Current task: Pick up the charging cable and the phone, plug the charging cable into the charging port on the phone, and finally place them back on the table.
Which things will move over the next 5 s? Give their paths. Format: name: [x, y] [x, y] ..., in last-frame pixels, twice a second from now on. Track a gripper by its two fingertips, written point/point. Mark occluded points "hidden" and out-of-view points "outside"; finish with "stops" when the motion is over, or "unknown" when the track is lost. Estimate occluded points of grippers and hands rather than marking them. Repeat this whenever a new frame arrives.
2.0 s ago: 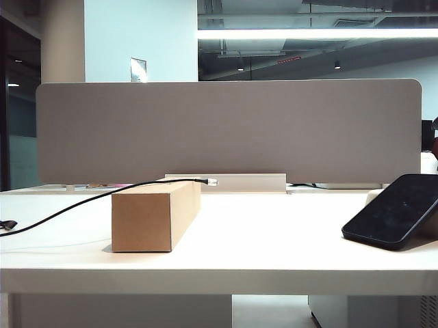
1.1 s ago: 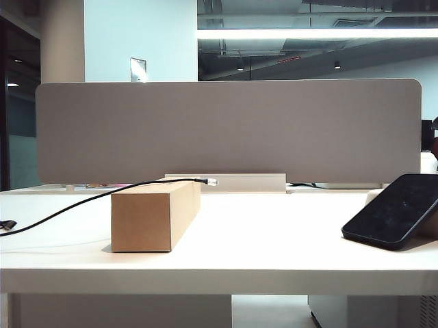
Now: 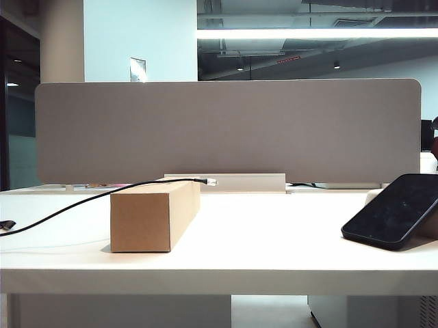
black smartphone: [397, 212] [397, 212] [397, 212] [397, 212] [397, 212] [394, 210] [387, 203] [378, 121] [383, 111] [386, 126] [388, 133]
robot's left gripper: outside outside [38, 21]/[39, 21] [113, 60]/[114, 60] [113, 60]/[114, 59] [112, 60]/[113, 60] [117, 58]/[118, 57] [179, 74]/[180, 74] [198, 126]/[199, 126] [218, 154]/[227, 155] [214, 172]/[223, 174]
robot's right gripper: outside outside outside [420, 181]/outside [409, 217]/outside [391, 220]/[419, 244] [386, 217]/[388, 220] [369, 126]/[371, 130] [375, 120]/[377, 123] [379, 138]/[382, 141] [380, 140]/[382, 143]

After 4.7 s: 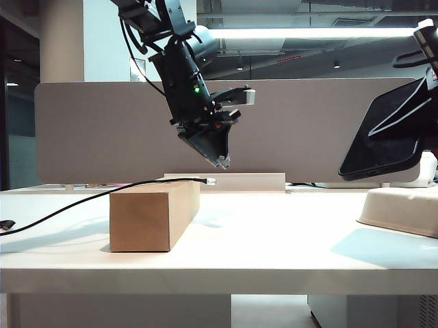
black smartphone: [387, 131] [388, 136] [389, 140] [389, 142] [389, 143] [385, 126] [375, 77] [366, 34] hidden hidden hidden
black charging cable: [104, 195] [104, 195] [104, 195] [104, 194] [105, 193] [107, 174] [103, 139] [89, 130] [86, 153] [98, 162] [108, 170]
robot's left gripper: [219, 163]/[227, 165] [209, 174]/[217, 177] [208, 183]/[215, 186] [204, 189]/[212, 193] [210, 187]/[211, 187] [216, 168]/[218, 168] [236, 92]/[238, 91] outside outside outside outside
robot's right gripper: [380, 140]/[382, 143] [378, 139]/[381, 142] [382, 150]/[384, 153] [381, 151]/[384, 155] [381, 152]/[384, 156] [381, 148]/[383, 151] [363, 83]/[365, 86] outside outside outside outside

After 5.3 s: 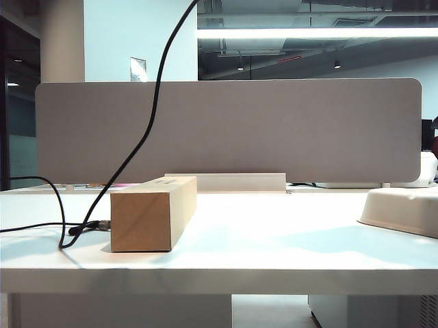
black smartphone: hidden hidden hidden hidden [367, 7] [410, 121] [423, 213] [413, 214] [413, 214] [415, 218] [415, 218]
black charging cable: [114, 174] [119, 178] [130, 179] [126, 180] [120, 192] [150, 208] [145, 234] [140, 237] [140, 244] stops
robot's left gripper: outside outside outside outside [274, 36]/[286, 3] [200, 59]/[206, 54] [145, 16]/[146, 15] [137, 10]/[138, 9] [137, 9]/[138, 8] outside outside
robot's right gripper: outside outside outside outside outside [402, 118]/[404, 121] outside [425, 218]/[428, 221] [415, 218]/outside [437, 221]/outside outside

